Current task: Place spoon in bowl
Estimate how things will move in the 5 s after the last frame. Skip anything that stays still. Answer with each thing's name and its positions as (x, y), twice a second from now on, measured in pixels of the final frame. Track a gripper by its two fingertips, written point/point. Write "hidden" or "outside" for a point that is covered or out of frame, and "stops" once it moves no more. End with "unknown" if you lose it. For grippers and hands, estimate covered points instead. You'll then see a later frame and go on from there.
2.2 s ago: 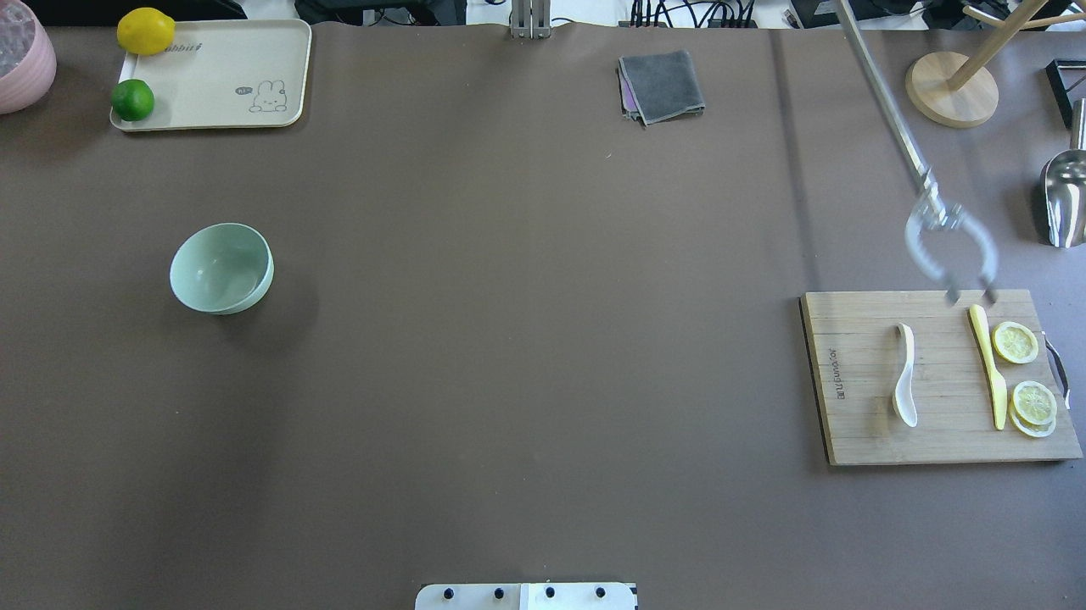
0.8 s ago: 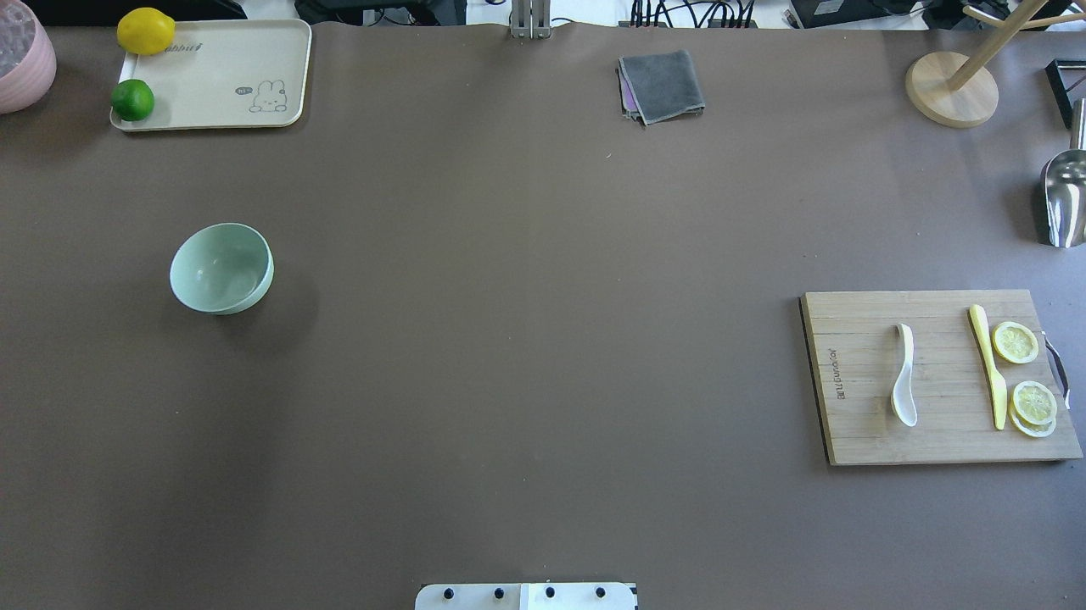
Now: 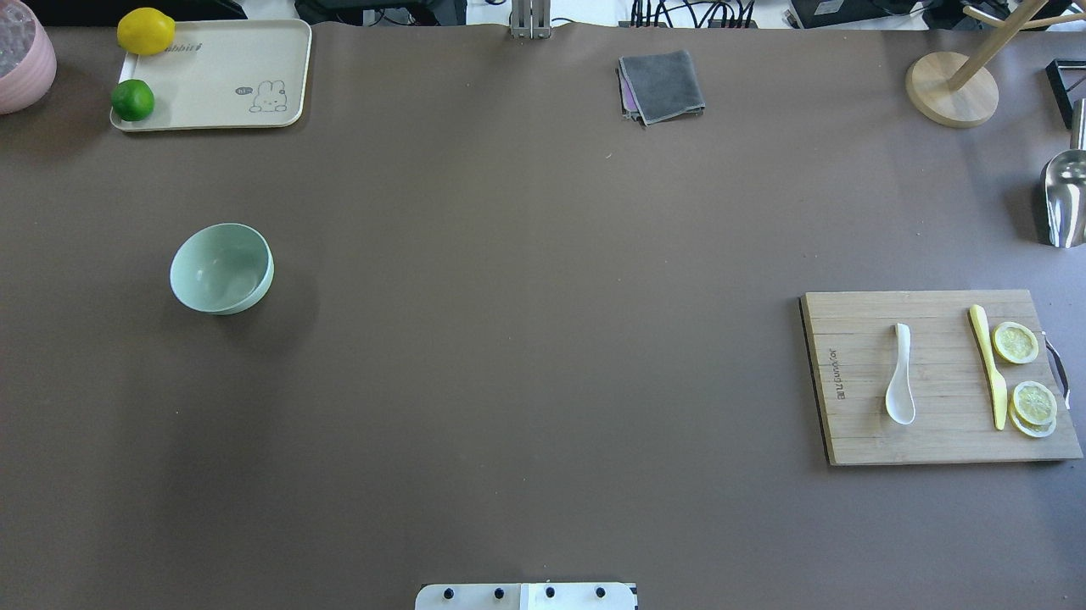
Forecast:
mint green bowl: (221, 269) (221, 269) (221, 269) (221, 269) (227, 269) (246, 266) (375, 244) (440, 280) (499, 312) stops
robot's left gripper: outside outside/(38, 232) (88, 232)/(136, 243) (150, 246)/(197, 255) (187, 261)/(205, 265) (234, 241)/(236, 242) (351, 247)/(354, 247) (443, 293)/(446, 293) (448, 300)/(463, 300) (362, 260)/(420, 262) (147, 206)/(208, 225)
robot's right gripper: outside (1030, 257)/outside (988, 261)/(1051, 266) (985, 262)/(1049, 266) (985, 262)/(1049, 266) (985, 262)/(1048, 266) (985, 261)/(1048, 266) (984, 261)/(1047, 266) (984, 262)/(1047, 266) (982, 263)/(1045, 268) (965, 287)/(1029, 294)

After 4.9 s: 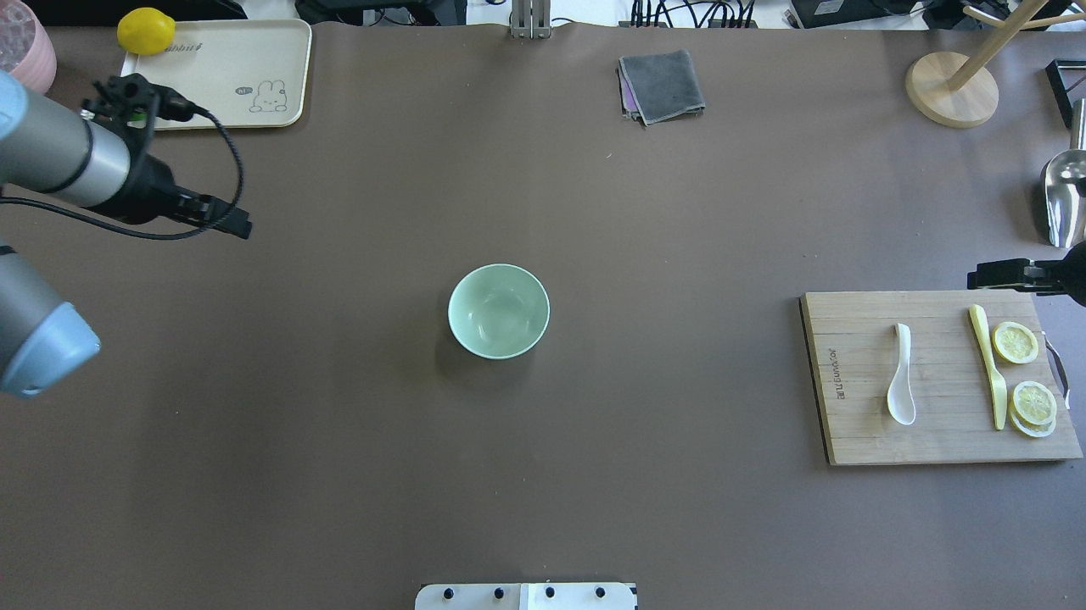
white spoon: (903, 378) (903, 378) (903, 378) (903, 378) (901, 378) (870, 368) (716, 332) (604, 324) hidden (519, 303) (519, 303)
robot's left gripper: (185, 214)/(246, 230) (81, 193)/(141, 216) (77, 192)/(138, 215) (79, 192)/(140, 214) (80, 193)/(141, 215) (80, 193)/(141, 215) (81, 195)/(141, 216) (81, 195)/(141, 217) (81, 195)/(141, 217) (79, 197)/(139, 219) (57, 226)/(112, 248)
robot's right gripper: (971, 280)/(1035, 286) (914, 318)/(977, 330) (892, 340)/(942, 350) (885, 349)/(928, 357) (893, 356)/(904, 359) (833, 331)/(844, 335) (681, 305)/(691, 311) (543, 286)/(552, 293) (514, 278)/(536, 295) (542, 255)/(604, 285) (697, 241)/(770, 246)

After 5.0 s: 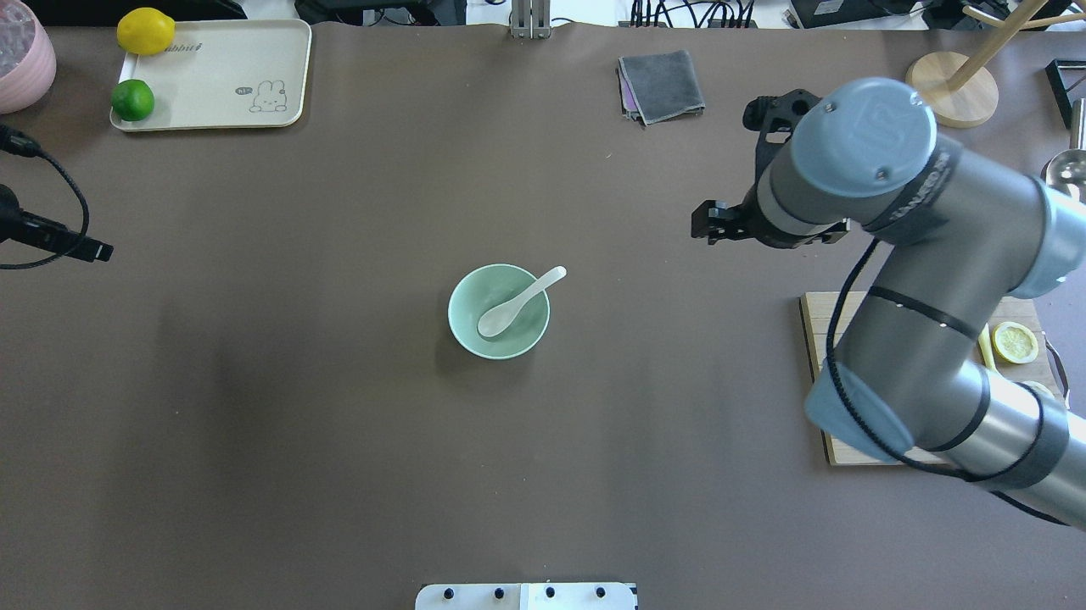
robot's left gripper: (52, 232)/(106, 254) outside/(33, 283) outside outside outside stops
robot's right gripper: (711, 238)/(785, 241) (905, 219)/(980, 204) outside outside outside outside outside stops

